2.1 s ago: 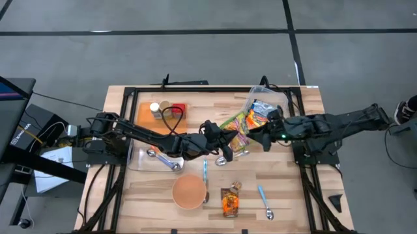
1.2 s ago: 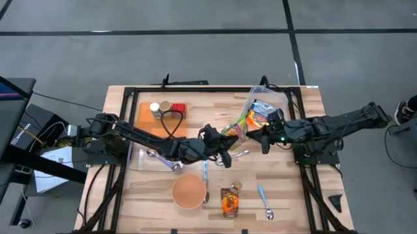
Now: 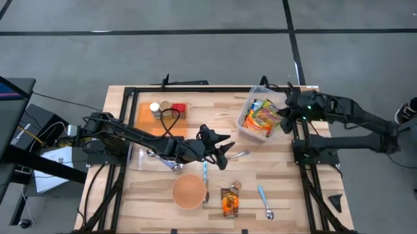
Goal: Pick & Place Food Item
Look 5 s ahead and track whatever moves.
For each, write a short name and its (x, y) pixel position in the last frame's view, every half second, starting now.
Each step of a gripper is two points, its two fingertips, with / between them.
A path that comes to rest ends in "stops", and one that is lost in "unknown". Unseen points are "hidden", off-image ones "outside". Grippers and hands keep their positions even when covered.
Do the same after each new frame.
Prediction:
green and yellow snack packet: (268, 114) (265, 111) (262, 107) stops
robot's left gripper: (231, 137)/(234, 142) (231, 139)/(234, 145) (231, 140)/(234, 145) (231, 143)/(235, 149) (231, 146)/(234, 153) (231, 146)/(234, 152) (231, 149)/(234, 155) (231, 146)/(234, 152) (231, 144)/(234, 150) (229, 147)/(231, 154) (216, 139)/(218, 146)
robot's right gripper: (276, 112)/(276, 112) (271, 105)/(271, 105) (268, 106)/(268, 106) (265, 104)/(266, 103) (263, 104)/(267, 99) (263, 106)/(265, 104) (263, 106)/(263, 105) (266, 118)/(267, 117) (274, 147)/(274, 147) (272, 184)/(278, 180) (268, 207)/(274, 205)

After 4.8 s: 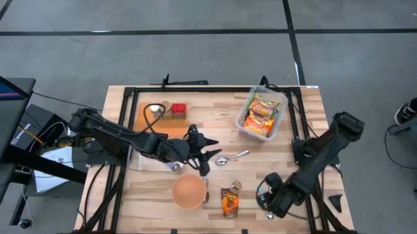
blue-handled spoon: (266, 202) (266, 202) (266, 202) (266, 202) (264, 202) (257, 194) (241, 176) (229, 161) (222, 153) (220, 152) (216, 151)
robot's left gripper: (219, 143)/(222, 149) (213, 139)/(216, 146) (213, 145)/(215, 152) (213, 145)/(215, 152) (213, 145)/(215, 152) (213, 147)/(215, 154) (213, 151)/(215, 158) (212, 146)/(217, 152) (213, 142)/(218, 147) (214, 142)/(217, 145) (214, 144)/(214, 145)
robot's right gripper: (267, 202)/(275, 198) (266, 211)/(272, 209) (266, 211)/(272, 209) (268, 208)/(270, 208) (268, 208)/(268, 207) (258, 202)/(259, 201) (242, 179)/(243, 179) (231, 165)/(232, 164) (226, 158)/(226, 157) (224, 158)/(225, 158) (222, 160)/(223, 157)

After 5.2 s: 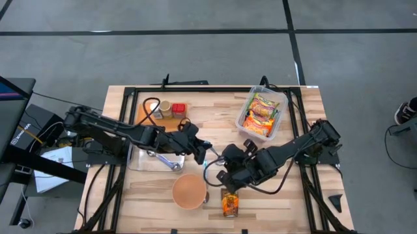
blue-handled spoon: (214, 151) (188, 142) (158, 143) (151, 150) hidden hidden hidden hidden hidden hidden hidden
robot's left gripper: (211, 144)/(211, 145) (192, 134)/(192, 135) (159, 138)/(160, 139) (158, 145)/(159, 146) (157, 146)/(158, 147) (156, 148)/(157, 149) (157, 148)/(161, 152) (158, 148)/(164, 154) (171, 149)/(176, 155) (194, 156)/(195, 164) (196, 153)/(198, 166)
robot's right gripper: (224, 159)/(226, 156) (234, 158)/(237, 156) (235, 156)/(238, 154) (235, 156)/(238, 153) (235, 155)/(238, 152) (235, 156)/(238, 153) (235, 156)/(238, 153) (235, 156)/(238, 153) (235, 155)/(238, 152) (242, 158)/(245, 156) (240, 171)/(243, 168)

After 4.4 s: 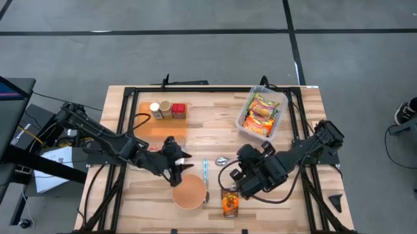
small brown spice jar: (236, 187) (236, 187) (236, 187) (236, 187) (236, 187) (235, 188) (234, 189) (233, 191) (232, 192) (232, 189) (228, 181)
robot's left gripper: (192, 156)/(194, 163) (196, 153)/(198, 165) (196, 154)/(198, 166) (196, 156)/(197, 168) (195, 160)/(196, 172) (195, 160)/(196, 171) (196, 160)/(196, 171) (196, 159)/(196, 171) (195, 158)/(197, 170) (196, 158)/(197, 170) (200, 161)/(199, 174)
robot's right gripper: (241, 157)/(244, 154) (243, 166)/(246, 163) (238, 188)/(245, 184) (236, 194)/(246, 193) (233, 189)/(243, 189) (234, 190)/(244, 190) (239, 193)/(249, 192) (240, 193)/(249, 190) (240, 193)/(248, 190) (238, 193)/(245, 189) (224, 187)/(228, 180)

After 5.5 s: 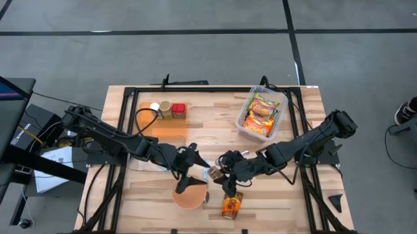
small brown spice jar: (215, 174) (212, 174) (210, 173) (208, 173) (202, 176) (200, 166) (201, 149) (200, 145) (200, 143) (200, 144) (204, 149)
robot's left gripper: (210, 167)/(207, 183) (213, 166)/(210, 180) (212, 169)/(209, 182) (212, 171)/(210, 180) (204, 175)/(204, 182) (202, 167)/(203, 169) (202, 149)/(201, 147) (202, 145)/(200, 143) (202, 143)/(200, 141) (202, 143)/(200, 141) (203, 145)/(201, 146)
robot's right gripper: (214, 181)/(217, 174) (211, 183)/(214, 175) (209, 180)/(211, 172) (208, 180)/(210, 172) (206, 181)/(209, 171) (215, 172)/(217, 159) (214, 156)/(218, 142) (209, 154)/(212, 139) (199, 152)/(202, 137) (200, 150)/(202, 140) (202, 154)/(204, 145)

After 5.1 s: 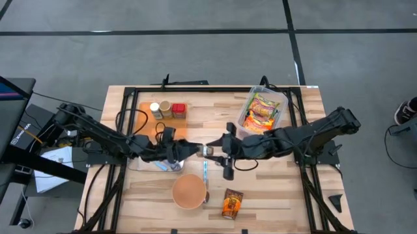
small brown spice jar: (205, 151) (215, 158) (215, 156) (214, 154) (214, 155) (214, 155) (215, 161) (217, 168) (218, 174) (213, 171) (209, 169)
robot's left gripper: (203, 146)/(200, 149) (202, 150)/(199, 168) (205, 148)/(205, 167) (210, 146)/(212, 165) (211, 149)/(213, 165) (215, 150)/(216, 163) (215, 154)/(215, 169) (215, 157)/(215, 173) (213, 163)/(212, 178) (210, 164)/(210, 180) (210, 163)/(211, 177)
robot's right gripper: (205, 156)/(206, 147) (215, 162)/(216, 154) (215, 160)/(217, 152) (214, 159)/(216, 151) (214, 159)/(216, 151) (213, 159)/(215, 151) (219, 165)/(219, 157) (221, 170)/(220, 162) (218, 180)/(216, 172) (212, 174)/(211, 166) (209, 174)/(209, 166)

